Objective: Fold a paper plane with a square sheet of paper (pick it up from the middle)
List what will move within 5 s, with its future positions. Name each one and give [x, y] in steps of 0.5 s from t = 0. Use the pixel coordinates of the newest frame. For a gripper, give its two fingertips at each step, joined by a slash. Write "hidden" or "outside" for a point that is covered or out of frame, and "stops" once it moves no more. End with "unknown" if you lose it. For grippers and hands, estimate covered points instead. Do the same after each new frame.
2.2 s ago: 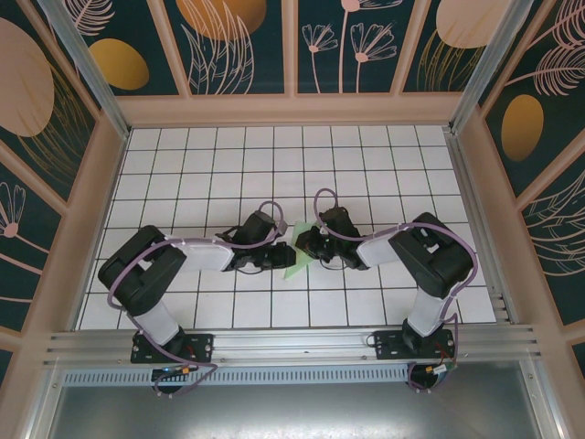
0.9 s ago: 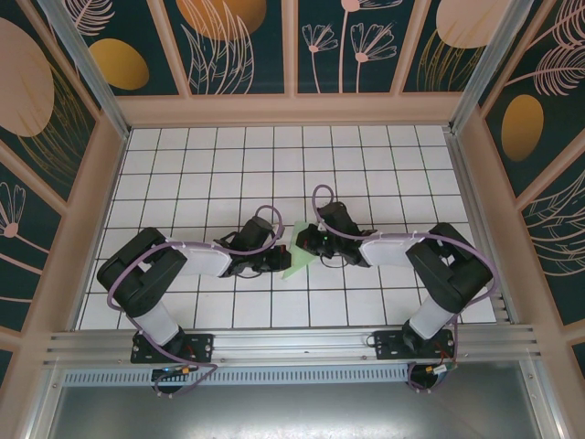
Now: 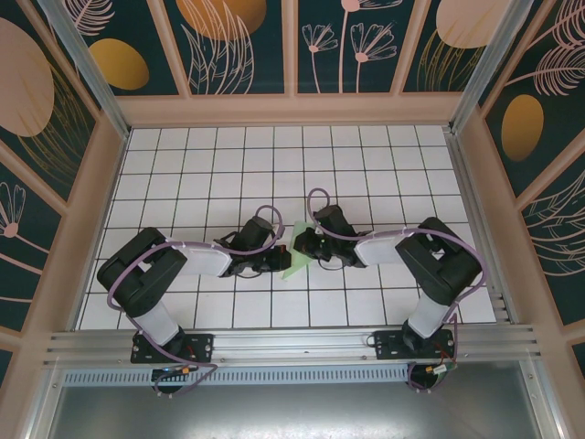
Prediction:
robot's left gripper: [289, 262]/[290, 262] [289, 262]/[289, 262] [288, 262]/[289, 262] [287, 260]/[288, 260] [287, 259]/[287, 259] [286, 260]/[286, 260] [284, 260]/[285, 260] [284, 261]/[284, 261] [285, 246]/[290, 245] [287, 265]/[291, 263] [280, 272]/[283, 271]
robot's right gripper: [295, 245]/[296, 246] [294, 246]/[296, 247] [298, 236]/[300, 237] [299, 230]/[300, 231] [301, 222]/[303, 223] [314, 205]/[316, 207] [297, 212]/[299, 213] [296, 234]/[298, 234] stops

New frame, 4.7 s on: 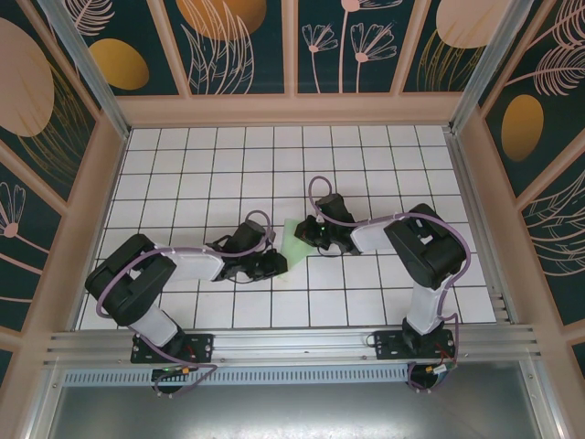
light green paper sheet: [297, 243] [297, 243] [297, 243] [297, 243] [297, 245] [299, 253] stops
robot's left gripper: [283, 270]/[287, 269] [276, 275]/[279, 274] [283, 262]/[287, 261] [281, 275]/[285, 274] [268, 273]/[272, 272] [284, 255]/[289, 254] [286, 262]/[290, 262] stops
robot's right gripper: [296, 234]/[297, 234] [296, 234]/[297, 235] [296, 234]/[297, 235] [296, 234]/[297, 235] [296, 234]/[297, 235] [297, 243]/[299, 244] [301, 246]/[303, 247] [297, 245]/[298, 245] [312, 234]/[313, 235] [318, 224]/[320, 225] [312, 237]/[314, 237]

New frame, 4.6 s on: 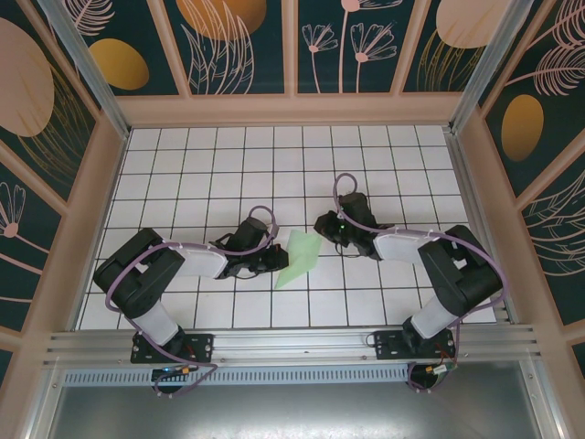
light green paper sheet: [300, 255] [300, 255] [300, 255] [300, 255] [300, 255] [300, 255] [300, 255] [298, 255] [292, 256] [286, 256] [287, 256]
robot's left gripper: [287, 263]/[288, 263] [287, 263]/[289, 263] [287, 263]/[289, 263] [287, 263]/[289, 262] [282, 259]/[286, 259] [298, 259]/[301, 258] [292, 269]/[296, 268] [276, 281]/[279, 280] [263, 269]/[268, 268] [264, 253]/[278, 249] [267, 253]/[282, 250]
robot's right gripper: [316, 225]/[318, 226] [313, 236]/[314, 237] [320, 230]/[322, 232] [303, 241]/[304, 242] [303, 243]/[304, 244] [304, 243]/[305, 244] [304, 243]/[305, 244] [303, 243]/[304, 244] [282, 243]/[285, 243] [298, 233]/[307, 234] [305, 246]/[313, 251]

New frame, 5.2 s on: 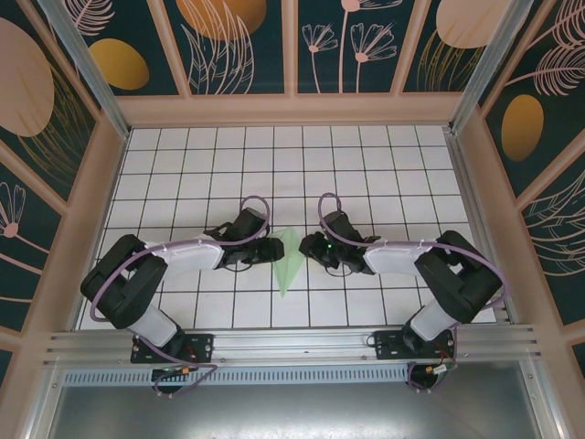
light green paper sheet: [287, 256] [287, 256] [285, 256] [283, 256] [282, 256] [282, 256] [282, 256] [284, 254] [290, 244] [325, 246] [296, 249]
robot's left gripper: [267, 254]/[280, 252] [267, 255]/[278, 253] [267, 255]/[275, 254] [267, 255]/[275, 254] [267, 255]/[274, 254] [267, 255]/[274, 254] [267, 255]/[274, 254] [267, 255]/[274, 254] [259, 251]/[269, 249] [225, 236]/[240, 231] [209, 239]/[224, 231]
robot's right gripper: [302, 248]/[311, 253] [300, 249]/[308, 254] [294, 249]/[301, 253] [285, 246]/[293, 251] [281, 237]/[289, 243] [284, 244]/[292, 249] [284, 250]/[290, 254] [280, 245]/[285, 249] [287, 238]/[289, 238] [334, 216]/[335, 216] [278, 242]/[289, 239]

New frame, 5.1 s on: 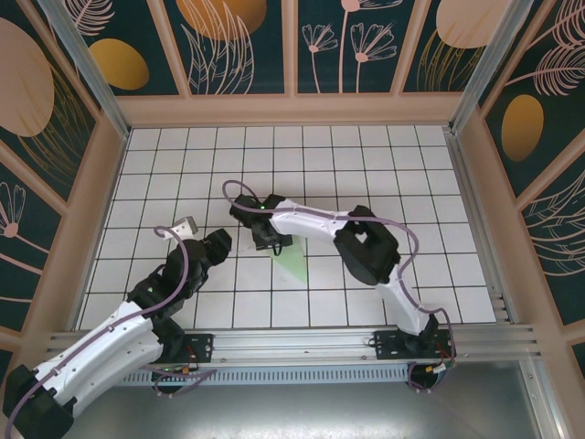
robot's left gripper: [209, 240]/[224, 232] [221, 246]/[238, 238] [238, 252]/[256, 245] [245, 251]/[265, 243] [252, 251]/[273, 242] [255, 249]/[275, 239] [259, 248]/[279, 238] [265, 250]/[283, 240] [275, 249]/[288, 241] [279, 245]/[287, 240] [285, 239]/[286, 238]
robot's right gripper: [268, 242]/[284, 239] [293, 229]/[299, 231] [288, 240]/[292, 242] [298, 242]/[301, 245] [304, 225]/[308, 227] [288, 252]/[289, 253] [296, 257]/[298, 257] [299, 257]/[301, 258] [299, 257]/[301, 258] [298, 257]/[300, 258] [301, 253]/[305, 255]

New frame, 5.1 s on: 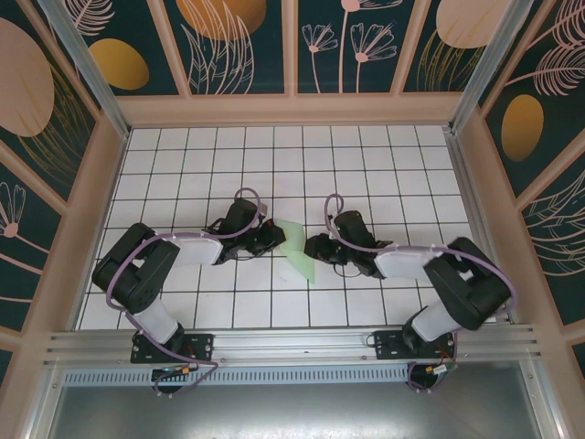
robot's left gripper: [285, 238]/[286, 238] [285, 238]/[286, 238] [286, 237]/[287, 237] [285, 237]/[287, 236] [261, 228]/[277, 217] [238, 230]/[257, 217] [240, 235]/[259, 223] [249, 238]/[264, 228] [267, 244]/[275, 239] [284, 246]/[291, 242] [283, 247]/[292, 242]
robot's right gripper: [304, 248]/[309, 250] [292, 263]/[304, 257] [296, 264]/[303, 260] [301, 261]/[301, 261] [297, 262]/[298, 262] [294, 264]/[294, 264] [294, 268]/[294, 268] [293, 268]/[294, 268] [290, 267]/[290, 267] stops

